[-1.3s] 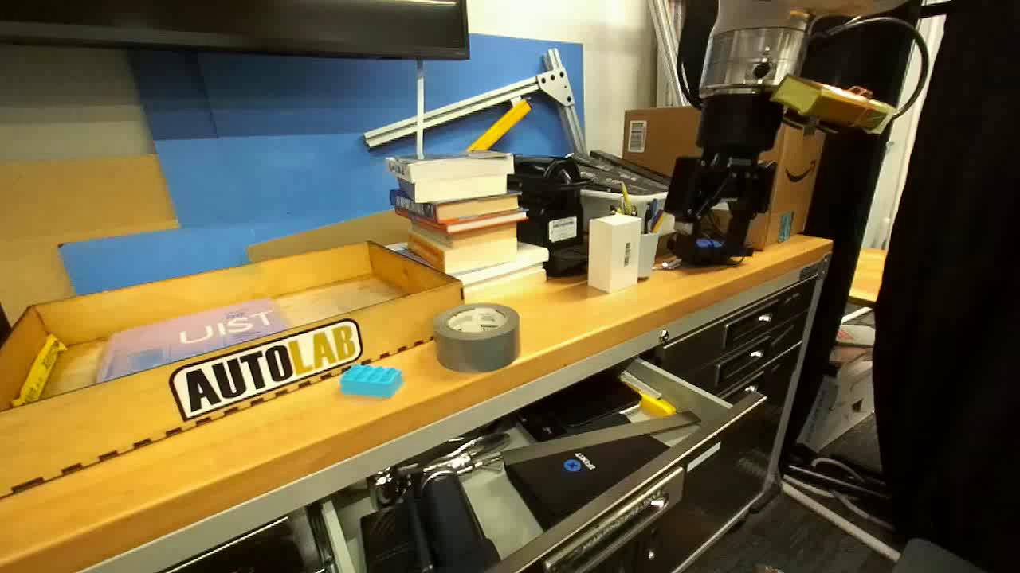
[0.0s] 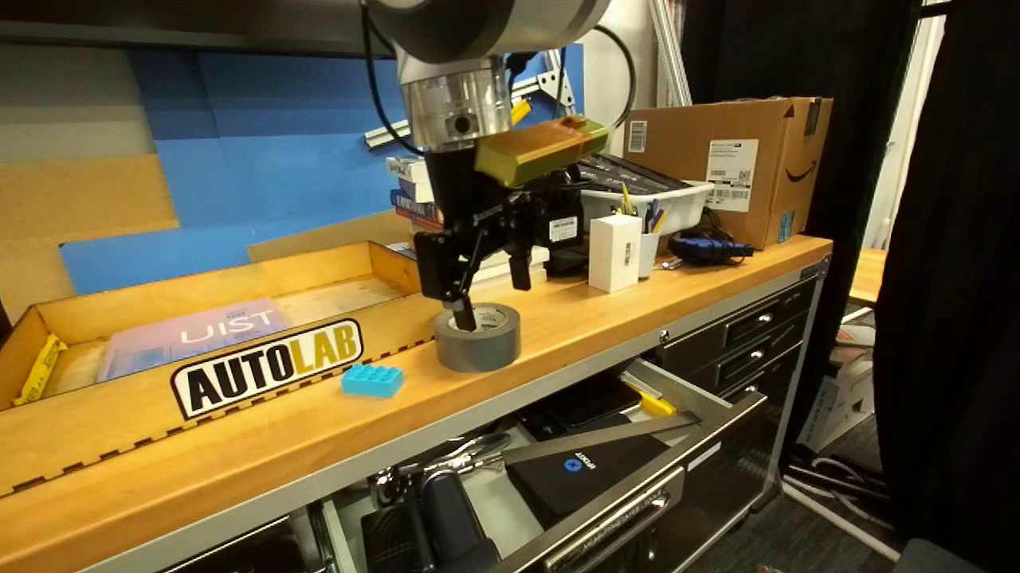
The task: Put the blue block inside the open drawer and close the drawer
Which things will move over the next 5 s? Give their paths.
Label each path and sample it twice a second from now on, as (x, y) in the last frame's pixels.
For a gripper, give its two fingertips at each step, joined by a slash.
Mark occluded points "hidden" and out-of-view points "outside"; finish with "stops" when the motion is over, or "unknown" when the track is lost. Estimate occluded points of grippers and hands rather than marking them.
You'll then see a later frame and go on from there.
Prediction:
blue toy block: (371, 380) (371, 380) (371, 380) (394, 382) (432, 384) (472, 388) (555, 423) (579, 454) (579, 454) (565, 442) (551, 431)
black drawer with metal handle: (539, 482) (539, 482) (539, 482) (539, 482) (539, 482) (539, 482) (539, 482) (539, 482) (539, 482) (525, 476) (512, 469)
gripper: (522, 289)/(472, 326) (444, 322)/(392, 359) (403, 364)/(346, 402) (377, 375)/(336, 399) (405, 376)/(383, 391) (466, 384)/(445, 399) (557, 411)/(535, 424) (611, 388)/(562, 409) (706, 425)/(650, 459) (747, 501)/(700, 543) (726, 533)/(671, 567)

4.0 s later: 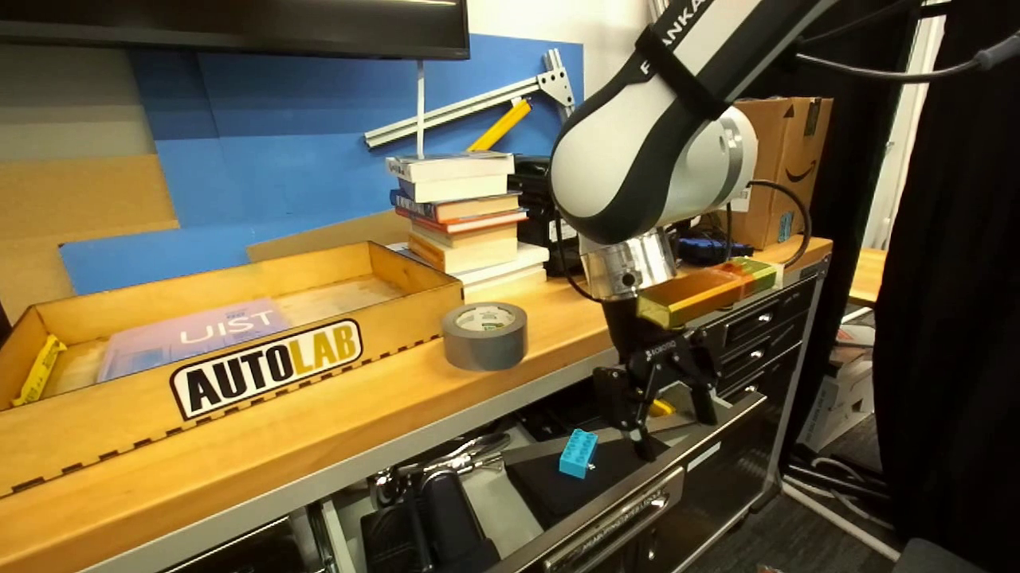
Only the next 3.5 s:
blue toy block: (579, 454) (565, 442) (551, 431) (539, 420) hidden hidden hidden hidden
black drawer with metal handle: (539, 482) (525, 476) (512, 469) (498, 462) (480, 449) stops
gripper: (706, 425)/(650, 459) (747, 501)/(700, 543) (726, 533)/(671, 567) (664, 512)/(597, 518) (625, 489)/(560, 476) (620, 476)/(559, 454) (641, 434)/(573, 434) (680, 385)/(607, 403)

